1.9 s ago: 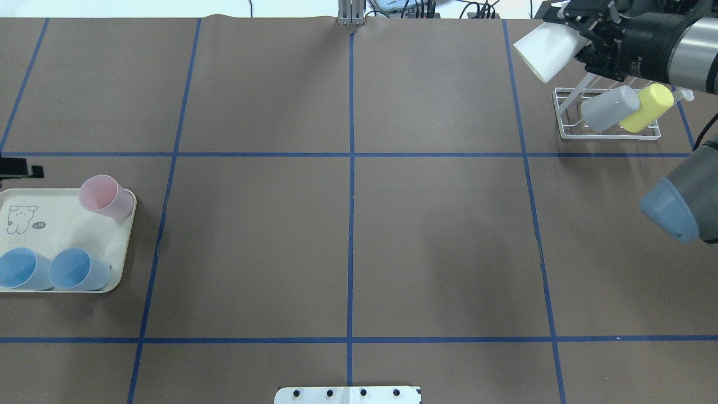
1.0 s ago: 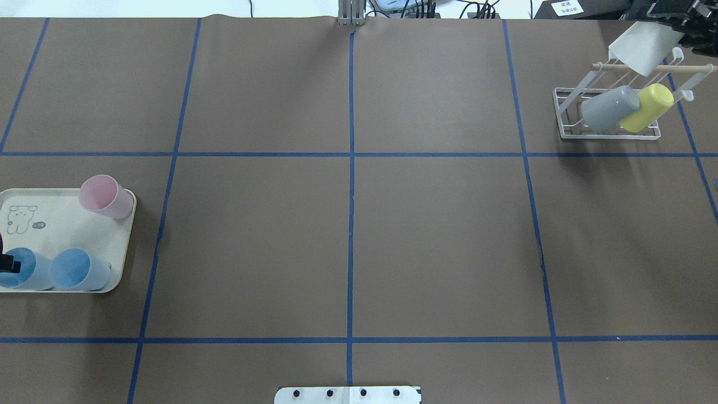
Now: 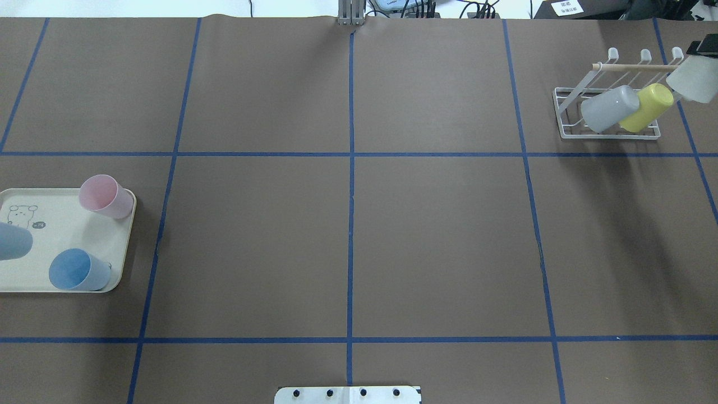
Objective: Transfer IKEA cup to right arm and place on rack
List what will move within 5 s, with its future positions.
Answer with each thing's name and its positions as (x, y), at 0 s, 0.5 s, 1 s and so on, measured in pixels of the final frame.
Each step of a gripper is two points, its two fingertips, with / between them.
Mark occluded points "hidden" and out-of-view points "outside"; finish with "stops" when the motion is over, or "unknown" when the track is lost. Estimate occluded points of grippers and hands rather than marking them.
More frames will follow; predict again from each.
white cup: (696, 80) (714, 95) (712, 87) (709, 80) (700, 89) (690, 99) (682, 108) (681, 109) (681, 109) (681, 109) hidden
light blue cup: (5, 240) (0, 197) (6, 166) (10, 158) (16, 148) (23, 138) (40, 124) (118, 91) (236, 62) (297, 38) (303, 22)
robot's left gripper: outside outside outside outside outside outside (9, 133)/(10, 132) (97, 106)/(98, 105) (232, 82)/(233, 81) (299, 54)/(300, 52) (302, 47)/(302, 45)
robot's right gripper: (691, 48)/outside outside (716, 61)/outside (709, 52)/outside (696, 66)/outside (693, 68)/outside (687, 62)/outside (669, 45)/(709, 57) (595, 44)/(622, 71) (482, 27)/(497, 79) (406, 33)/(411, 99)

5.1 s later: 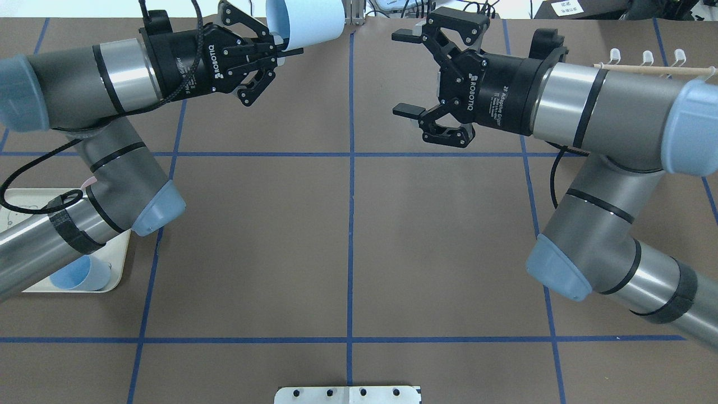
light blue cup: (305, 18) (311, 23) (340, 52) (351, 64) (355, 63) (391, 52) (458, 40) (556, 10) (589, 14) (605, 32) (620, 38)
robot's left gripper: (301, 46)/(301, 44) (313, 58)/(313, 56) (336, 85)/(336, 83) (344, 96)/(344, 94) (346, 101)/(346, 97) (286, 116)/(281, 66) (209, 130)/(223, 97) (149, 122)/(180, 105) (122, 127)/(160, 115) stops
robot's right gripper: (394, 38)/(396, 105) (367, 32)/(365, 102) (364, 30)/(363, 99) (363, 32)/(361, 94) (360, 36)/(359, 86) (396, 15)/(397, 63) (478, 10)/(497, 39) outside outside (604, 8)/(636, 15) (617, 20)/(649, 27)

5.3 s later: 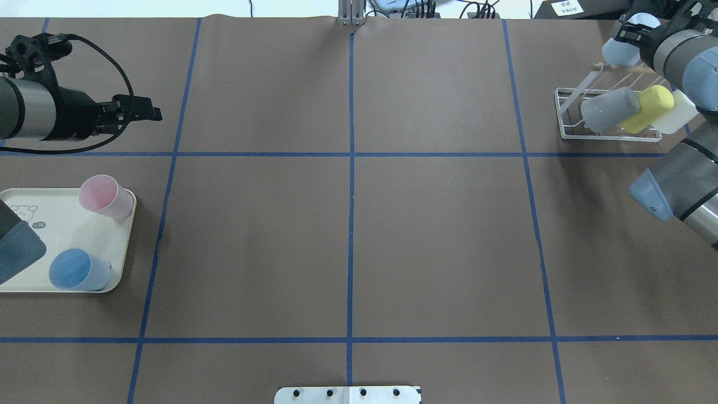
light blue cup: (628, 42) (606, 63) stops
pink cup: (107, 196) (107, 196) (107, 196) (107, 196) (112, 183) (121, 164) (169, 135) (232, 103) (294, 72) (327, 90) (335, 99)
robot's left gripper: (119, 127)/(159, 115) (77, 147)/(119, 138) (25, 194)/(70, 190) (58, 195)/(97, 193) (85, 200)/(101, 199) (101, 183)/(102, 183) (174, 119)/(175, 119) (253, 94)/(254, 93) (293, 93)/(294, 91) (323, 113)/(323, 111) (333, 125)/(333, 123)
robot's right gripper: (622, 25)/(653, 32) (619, 25)/(663, 35) (619, 27)/(663, 38) (622, 40)/(666, 51) (623, 44)/(666, 55) (608, 45)/(646, 62) (551, 57)/(576, 90) (441, 52)/(456, 106) (382, 64)/(388, 127) (356, 67)/(359, 132) (349, 64)/(352, 128)

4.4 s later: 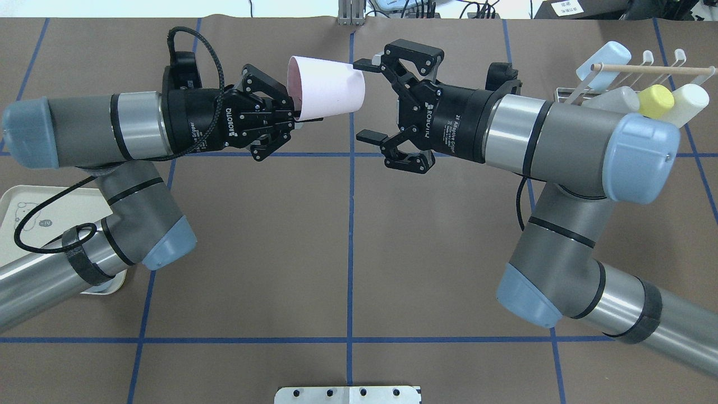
pink cup: (326, 89) (335, 98) (343, 105) (354, 92) (388, 88) (462, 67) (511, 47) (555, 36) (608, 26) (660, 16) (680, 11)
light blue cup: (84, 272) hidden hidden (84, 272) (84, 272) (84, 272) (84, 272) (87, 271) (92, 270) (97, 269) (100, 249)
robot's left gripper: (322, 111)/(322, 109) (333, 124)/(333, 123) (338, 129)/(338, 126) (312, 134)/(314, 99) (166, 148)/(177, 119) (71, 184)/(97, 168) (31, 229)/(70, 214) (23, 272)/(67, 260) (41, 277)/(72, 269) (78, 273)/(79, 273) (76, 245)/(77, 244)
robot's right gripper: (357, 68)/(361, 132) (350, 63)/(352, 128) (343, 73)/(345, 128) (345, 65)/(346, 114) (389, 61)/(400, 99) (463, 38)/(483, 65) (507, 16)/(532, 39) (546, 2)/(576, 19) outside outside outside

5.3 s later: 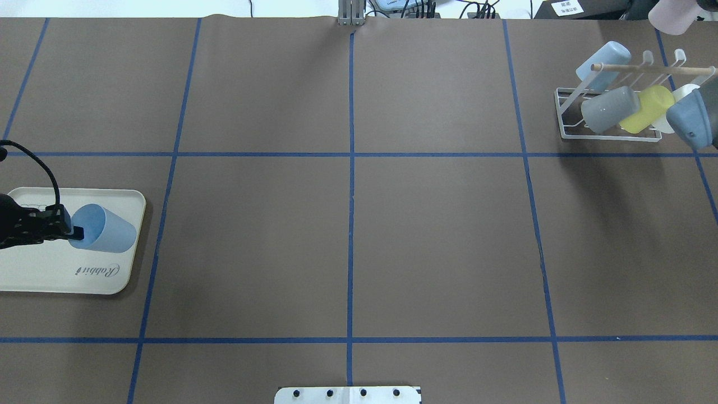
pink cup: (675, 11) (669, 27) (662, 42) (656, 55) (654, 58) (652, 61) (643, 68) (638, 71) hidden hidden hidden
light blue cup: (102, 229) (105, 225) (107, 222) (109, 219) (110, 218) (111, 217) (164, 177) (252, 102) (333, 31) (350, 21) (356, 9)
robot's left gripper: (81, 234)/(82, 234) (86, 228)/(87, 227) (87, 226)/(88, 225) (87, 224)/(88, 224) (87, 223)/(88, 223) (89, 222)/(90, 222) (137, 189)/(137, 188) (230, 121)/(231, 120) (312, 56)/(312, 55) (334, 47)/(335, 46) (338, 39)/(338, 37)
robot's right gripper: outside (659, 11)/(695, 16) (657, 28)/(693, 33) (649, 30)/(683, 34) (649, 33)/(683, 37) (647, 34)/(685, 39) (628, 17)/(673, 26) (556, 16)/(590, 40) (460, 32)/(484, 75) outside/(412, 66) outside/(400, 57)

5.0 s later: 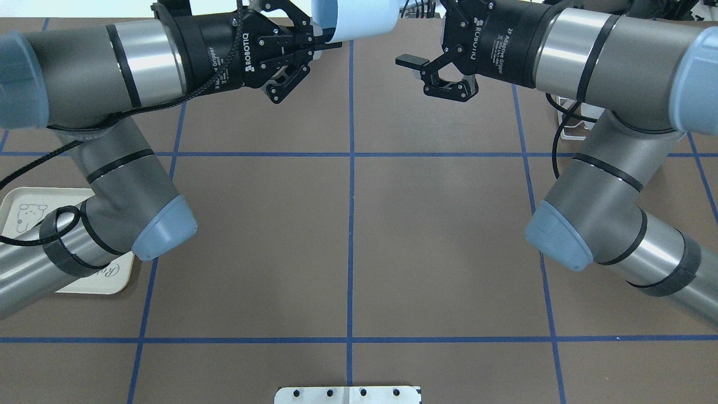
light blue cup: (356, 9) (361, 9) (367, 16) (373, 27) (383, 28) (448, 34) (514, 41) (589, 36) (661, 18) (700, 17) (706, 29)
robot's left gripper: (338, 39)/(338, 37) (345, 39)/(345, 38) (350, 46)/(350, 44) (355, 59)/(355, 57) (357, 59)/(357, 57) (356, 72)/(356, 47) (300, 111)/(307, 55) (206, 117)/(229, 89) (102, 95)/(139, 84) (31, 81)/(79, 85) (18, 81)/(68, 87)
robot's right gripper: outside/(400, 57) outside/(394, 52) outside/(390, 51) outside/(389, 54) outside/(387, 55) outside/(383, 46) outside/(474, 40) (593, 4)/(611, 23) outside outside outside

